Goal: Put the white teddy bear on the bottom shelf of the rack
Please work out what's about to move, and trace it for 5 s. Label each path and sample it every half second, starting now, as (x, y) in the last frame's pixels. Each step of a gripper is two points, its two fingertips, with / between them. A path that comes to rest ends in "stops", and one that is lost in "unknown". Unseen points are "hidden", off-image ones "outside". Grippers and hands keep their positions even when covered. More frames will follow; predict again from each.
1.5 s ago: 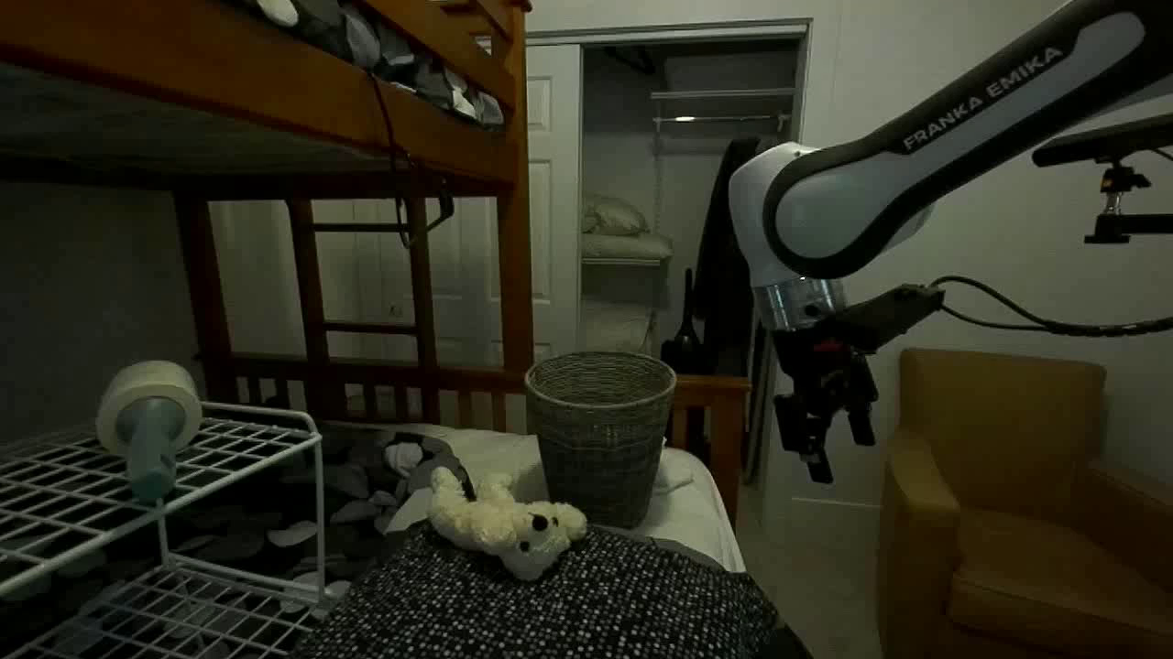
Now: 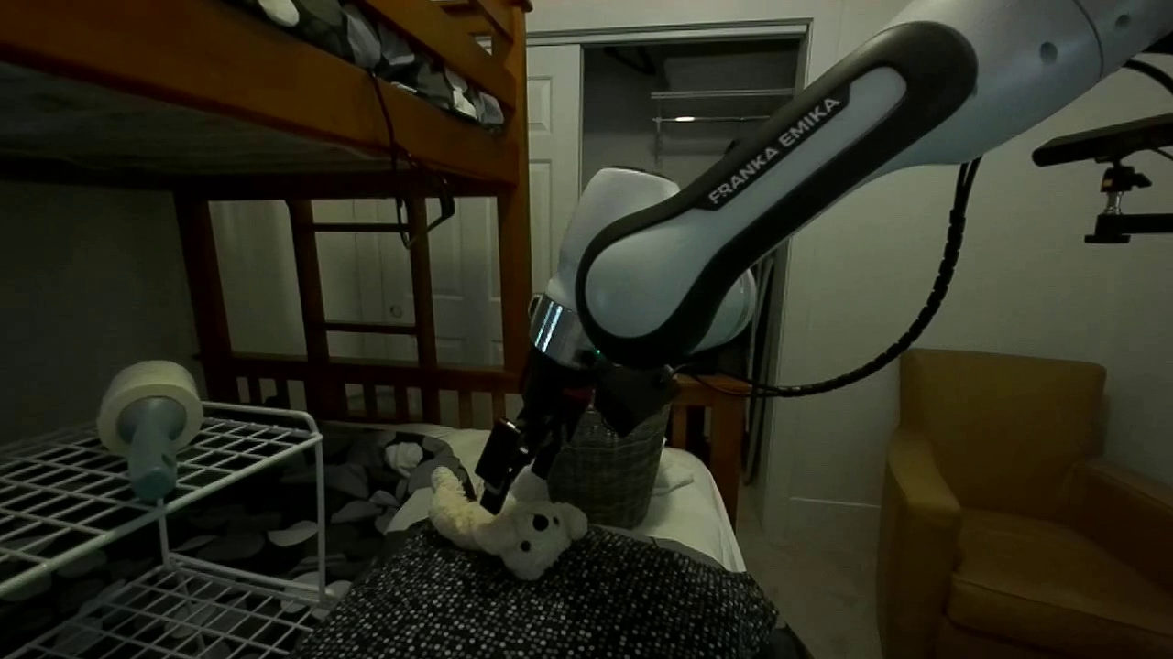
white teddy bear: (506, 522) (507, 522) (502, 520) (457, 516) (395, 534) (362, 575) (288, 592) (213, 609) (165, 622) (156, 629) (147, 637)
gripper: (538, 475)/(494, 507) (527, 492)/(477, 520) (513, 517)/(490, 528) (453, 521)/(446, 525) (394, 484)/(387, 488) (392, 599)/(386, 603) (353, 599)/(347, 603) (236, 641)/(229, 648) (146, 634)/(139, 645) (104, 627)/outside (168, 640)/outside

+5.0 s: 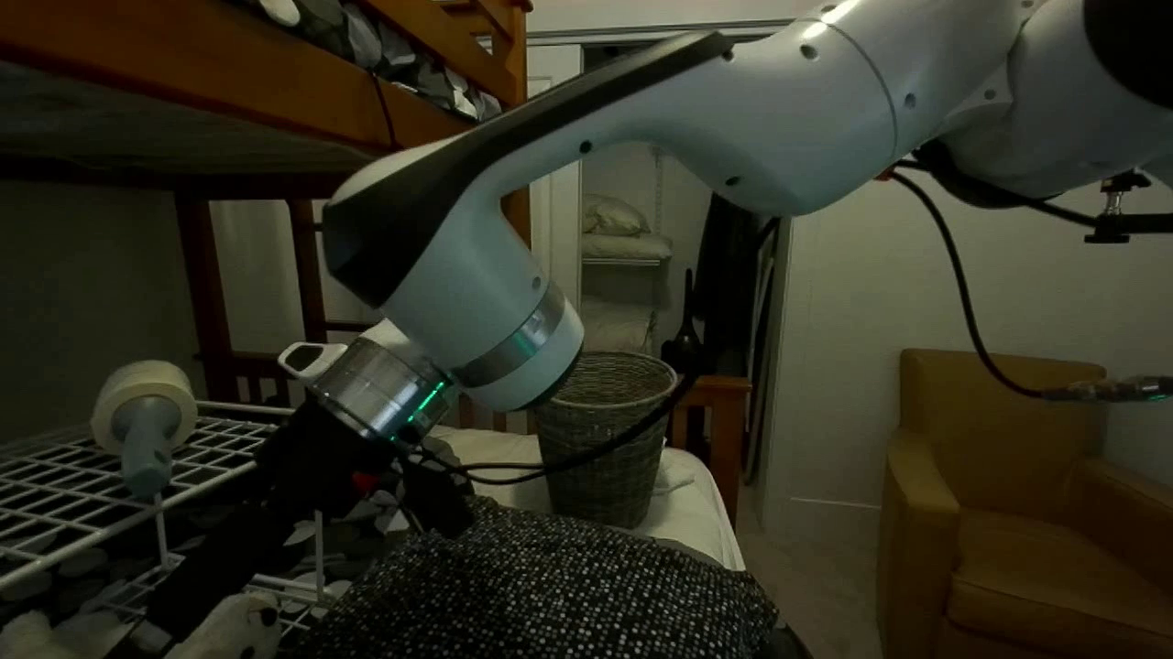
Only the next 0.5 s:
gripper: (168, 640)/outside (330, 520)/(268, 546)

